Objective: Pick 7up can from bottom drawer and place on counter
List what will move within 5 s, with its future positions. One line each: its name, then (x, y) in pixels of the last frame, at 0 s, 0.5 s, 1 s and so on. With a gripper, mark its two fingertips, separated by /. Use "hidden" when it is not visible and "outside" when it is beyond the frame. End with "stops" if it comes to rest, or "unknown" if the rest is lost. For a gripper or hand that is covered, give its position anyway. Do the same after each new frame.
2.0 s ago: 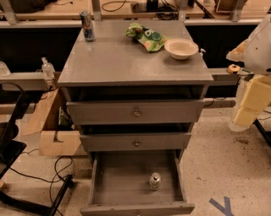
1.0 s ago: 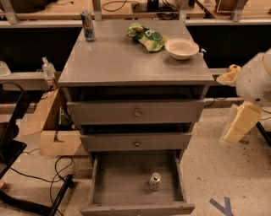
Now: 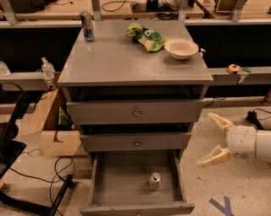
robot gripper: (209, 114)/(198, 165) (207, 124)/(197, 173) (199, 132)/(190, 178) (189, 140)/(181, 181) (177, 150)/(171, 188) (167, 160)/(161, 194) (160, 165)/(153, 197) (157, 168)/(151, 196) (154, 172)/(150, 192) (151, 175)/(149, 189) (151, 176)/(148, 189)

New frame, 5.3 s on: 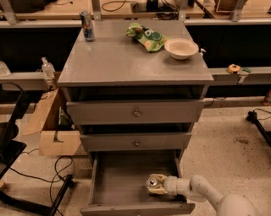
silver and green 7up can: (152, 185) (166, 176) (177, 167) (163, 170) (161, 173) (162, 163) (165, 139) (169, 105) (167, 71) (153, 51) (142, 35)
robot gripper: (150, 176)/(148, 190) (163, 166)/(160, 180) (176, 155)/(170, 171) (162, 156)/(156, 176) (159, 158)/(153, 178) (160, 147)/(153, 167) (161, 122)/(155, 141) (163, 88)/(156, 104) (162, 51)/(155, 69) (148, 34)/(141, 47) (137, 20)/(130, 31)

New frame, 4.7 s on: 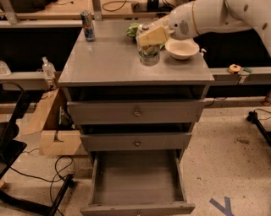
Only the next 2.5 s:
silver and green 7up can: (148, 44) (140, 35) (135, 39) (131, 44) (127, 47) (124, 50)
robot gripper: (144, 28)/(137, 40) (136, 20)/(130, 30) (132, 25)/(126, 35) (128, 31)/(122, 41) (124, 34)/(119, 43) (121, 38)/(115, 46)

